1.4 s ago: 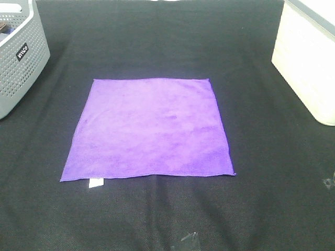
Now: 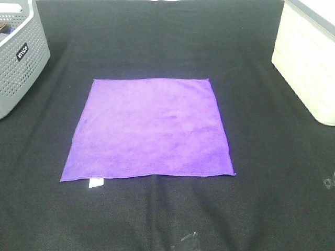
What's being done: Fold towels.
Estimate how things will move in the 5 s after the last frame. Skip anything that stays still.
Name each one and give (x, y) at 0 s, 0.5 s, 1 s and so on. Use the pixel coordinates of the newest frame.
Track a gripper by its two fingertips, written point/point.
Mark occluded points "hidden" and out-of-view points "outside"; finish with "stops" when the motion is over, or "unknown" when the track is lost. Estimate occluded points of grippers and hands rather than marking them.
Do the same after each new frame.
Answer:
left gripper: outside outside outside outside outside outside outside outside (37, 133)/(8, 147) (56, 151)/(29, 166) (62, 153)/(36, 167)
right gripper: outside outside outside outside outside outside outside outside (248, 112)/(279, 136) (241, 130)/(269, 150) (238, 143)/(265, 163)

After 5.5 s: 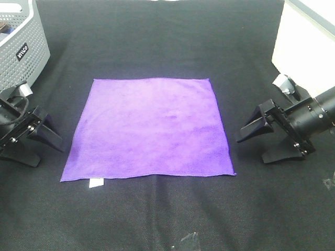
purple towel: (150, 129) (150, 129) (151, 129) (150, 130) (146, 135) (148, 124) (148, 115) (149, 108) stops
left gripper: (64, 152)/(38, 167) (94, 158)/(65, 167) (96, 167)/(80, 169) (86, 175)/(81, 174) (70, 173)/(65, 173) (77, 143)/(72, 143) (87, 112)/(83, 112) (97, 97)/(94, 97) (103, 91)/(100, 91) (104, 90)/(100, 91) (104, 91)/(95, 92)
right gripper: (237, 141)/(263, 162) (210, 153)/(234, 164) (210, 163)/(223, 165) (213, 169)/(221, 169) (215, 176)/(222, 177) (216, 140)/(222, 141) (212, 103)/(217, 103) (209, 92)/(214, 92) (209, 93)/(214, 93) (208, 93)/(215, 94) (206, 93)/(222, 95)

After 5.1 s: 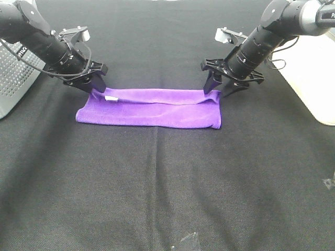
purple towel: (151, 108) (151, 108) (151, 108) (151, 108) (152, 108) (155, 108) (151, 107) (146, 104) (158, 105) (172, 108) (178, 107)
left gripper: (104, 92)/(94, 93) (104, 93)/(75, 93) (82, 97)/(53, 101) (93, 105)/(66, 113) (103, 104)/(78, 112) (121, 106)/(100, 109) (105, 105)/(100, 105) (105, 91)/(101, 92) (134, 88)/(131, 89) (177, 97)/(170, 98) (205, 93)/(191, 96)
right gripper: (205, 93)/(224, 96) (211, 88)/(238, 90) (222, 71)/(252, 74) (224, 70)/(254, 74) (224, 70)/(254, 74) (224, 70)/(254, 74) (224, 69)/(254, 73) (225, 67)/(255, 71) (228, 54)/(259, 58) (237, 25)/(269, 29) (241, 12)/(274, 17)

